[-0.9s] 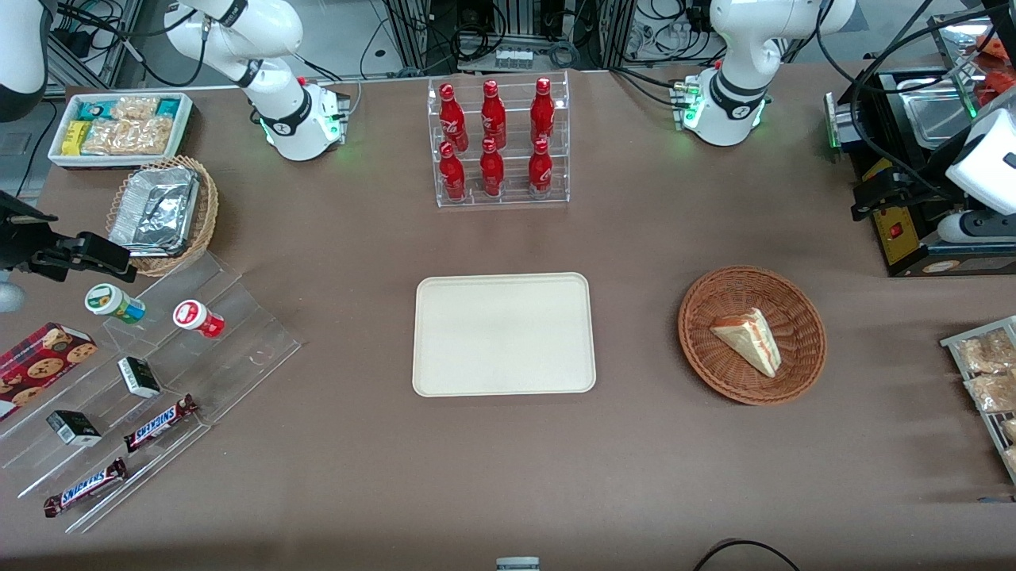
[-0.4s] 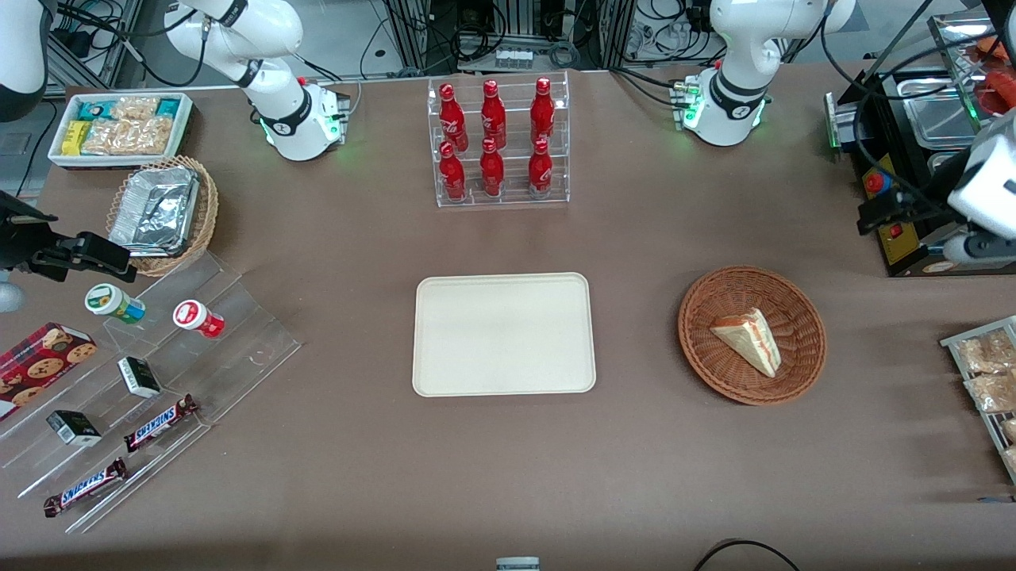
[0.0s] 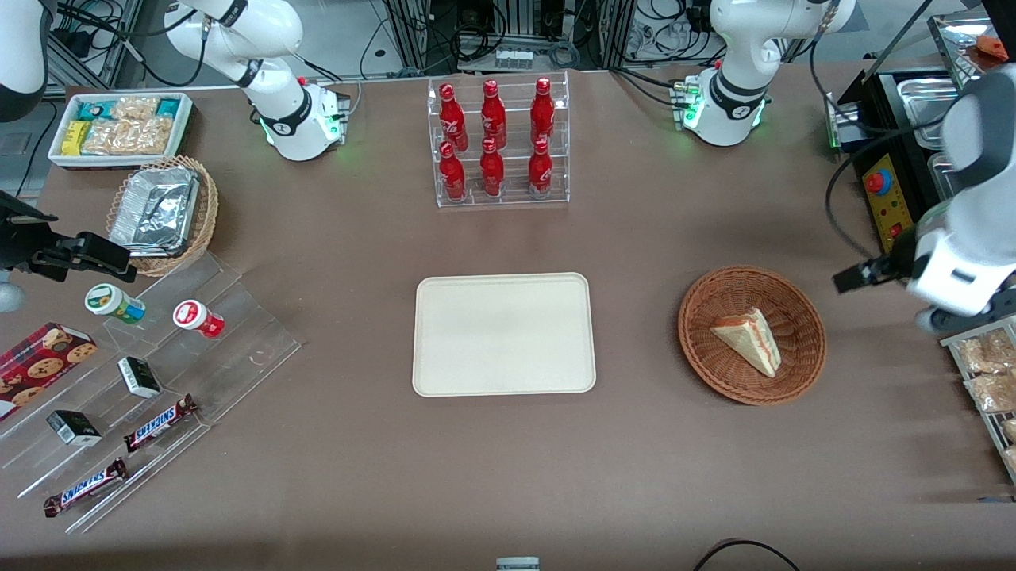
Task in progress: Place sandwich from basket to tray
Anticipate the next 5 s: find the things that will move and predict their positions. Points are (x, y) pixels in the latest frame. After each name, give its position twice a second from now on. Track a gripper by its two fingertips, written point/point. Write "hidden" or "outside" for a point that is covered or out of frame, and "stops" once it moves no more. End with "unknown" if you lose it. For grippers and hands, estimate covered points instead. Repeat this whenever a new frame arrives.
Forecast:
triangular sandwich: (749, 339) (749, 339) (749, 339) (749, 339) (750, 341) (751, 345) (752, 349) (733, 338) (636, 331) (577, 330) (524, 330)
gripper: (842, 285)/(898, 268) (794, 327)/(833, 299) (764, 347)/(792, 317) (753, 342)/(781, 313) (741, 342)/(770, 314) (735, 343)/(759, 317) (744, 342)/(753, 331) (730, 322)/(737, 316) (624, 304)/(633, 300) (542, 298)/(550, 297) (514, 306)/(523, 305)

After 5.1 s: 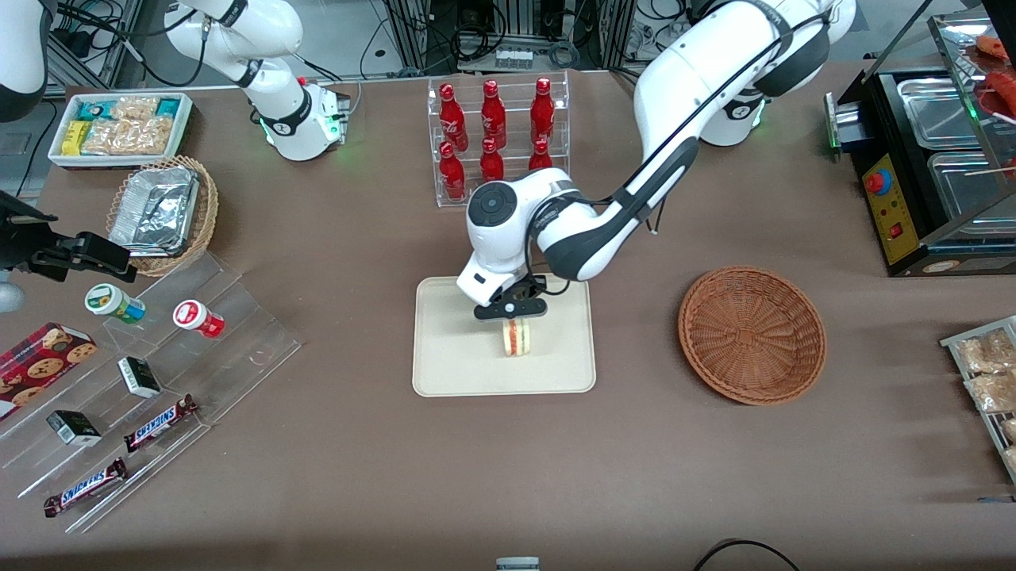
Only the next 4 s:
gripper: (511, 305)/(519, 304) (508, 311)/(516, 310) (494, 317)/(514, 316) (486, 319)/(528, 313) (545, 307)/(594, 287) (685, 262)/(743, 240) (789, 227)/(853, 212) (880, 186)/(948, 179) (881, 179)/(950, 175)

